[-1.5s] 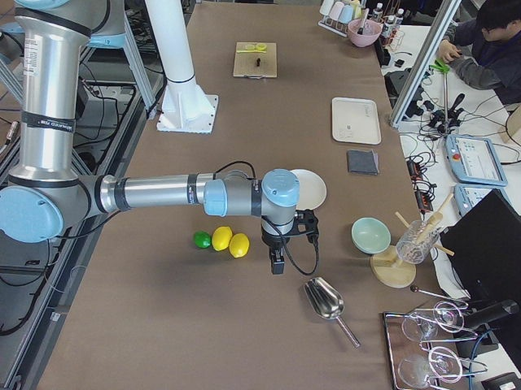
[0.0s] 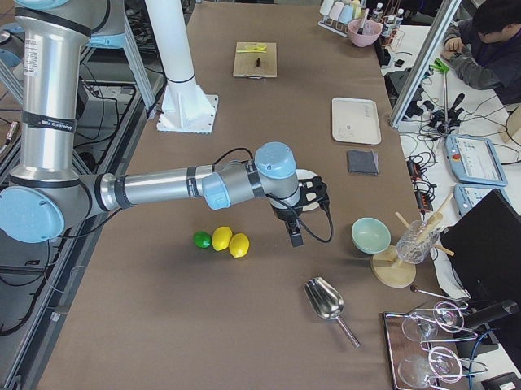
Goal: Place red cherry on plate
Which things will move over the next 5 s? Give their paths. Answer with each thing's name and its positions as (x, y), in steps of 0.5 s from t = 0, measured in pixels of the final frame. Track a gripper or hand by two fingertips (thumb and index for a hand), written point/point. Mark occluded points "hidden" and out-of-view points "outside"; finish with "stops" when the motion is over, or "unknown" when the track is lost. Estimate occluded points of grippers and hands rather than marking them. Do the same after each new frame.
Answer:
round white plate: (301, 189) (301, 189) (301, 189) (301, 189) (301, 189) (299, 185) (297, 176) (294, 150) (292, 124) (285, 110) (282, 108)
robot's right gripper: (290, 216)/(298, 242) (299, 198)/(306, 223) (295, 185)/(299, 208) (295, 199)/(296, 220) (293, 203)/(293, 220) (294, 205)/(293, 211) (297, 195)/(296, 196) (302, 164)/(302, 165) (291, 138)/(291, 139) (277, 120)/(277, 121) (280, 113)/(278, 121)

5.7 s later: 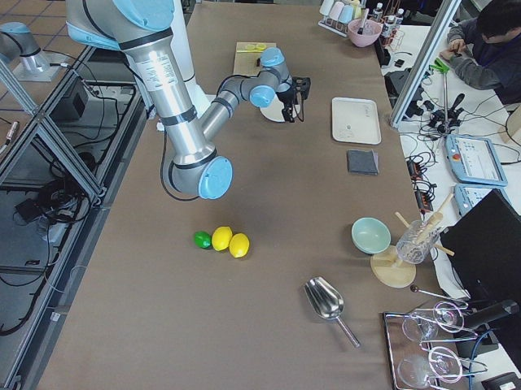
dark red cherry: (258, 62) (258, 62) (258, 62) (258, 62) (258, 62) (258, 63) (259, 64) (265, 75) (273, 92) (278, 102) (278, 103)
robot's left gripper: (298, 0)/(295, 4) (277, 27)/(276, 30) (267, 45)/(265, 49) (260, 55)/(257, 59) (256, 60)/(253, 64) (255, 62)/(254, 63) (255, 60)/(255, 61) (259, 68)/(258, 68) (270, 90)/(269, 90) (276, 96)/(275, 98) (281, 85)/(280, 89)
robot's right gripper: (300, 108)/(298, 124) (316, 130)/(317, 150) (314, 169)/(319, 192) (306, 191)/(311, 215) (305, 193)/(311, 217) (304, 193)/(310, 217) (304, 194)/(309, 218) (298, 202)/(303, 227) (293, 211)/(297, 237) (291, 217)/(295, 242) (281, 230)/(282, 256)

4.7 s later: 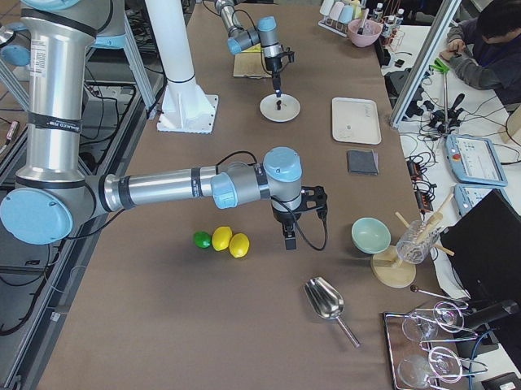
hand on the right: (464, 46)/(461, 52) (464, 46)/(461, 52) (464, 46)/(461, 52) (464, 46)/(461, 52) (464, 46)/(460, 51) (464, 46)/(460, 50) (464, 46)/(460, 51) (464, 46)/(461, 52) (464, 46)/(461, 52) (464, 46)/(461, 52) (457, 53)/(451, 58)
robot's left gripper: (277, 94)/(276, 97) (286, 74)/(286, 79) (302, 32)/(301, 40) outside/(307, 4) outside outside outside outside stops
robot's right gripper: (286, 223)/(289, 249) (279, 233)/(279, 260) (275, 240)/(273, 268) (270, 245)/(269, 274) stops

